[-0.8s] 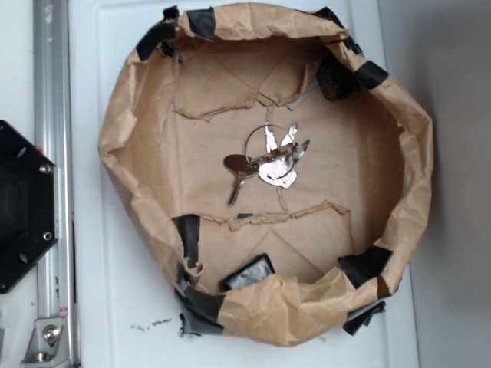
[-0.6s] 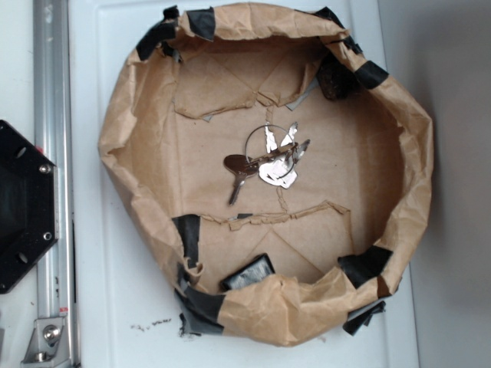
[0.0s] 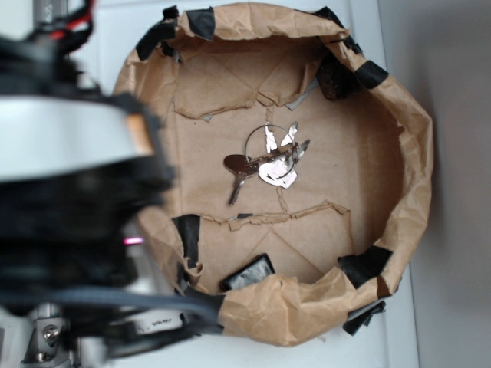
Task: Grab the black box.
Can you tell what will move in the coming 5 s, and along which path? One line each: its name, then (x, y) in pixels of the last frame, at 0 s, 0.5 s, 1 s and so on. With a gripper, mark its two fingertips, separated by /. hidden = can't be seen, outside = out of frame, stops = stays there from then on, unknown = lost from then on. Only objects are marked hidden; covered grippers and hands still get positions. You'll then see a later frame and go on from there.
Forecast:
black box: (249, 277) hidden hidden (249, 277) (249, 277) (249, 277) hidden (249, 277) (250, 277) (258, 289) hidden
robot's right gripper: (134, 165)/(160, 278) (234, 195)/(273, 277) (233, 198)/(268, 271) (227, 166)/(260, 239) (229, 163)/(262, 234) (233, 190)/(261, 258) (244, 234)/(272, 299) (248, 216)/(277, 279) (255, 174)/(290, 232) (238, 231)/(263, 296) (241, 265)/(267, 329)

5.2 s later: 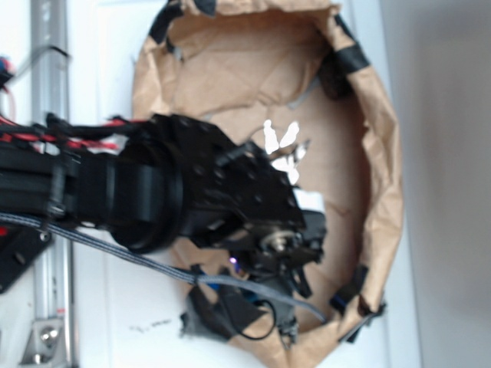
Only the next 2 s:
robot's right gripper: (249, 267)/(274, 330) (261, 280)/(287, 341) (267, 247)/(294, 302) (258, 154)/(299, 204) (245, 120)/(281, 187)

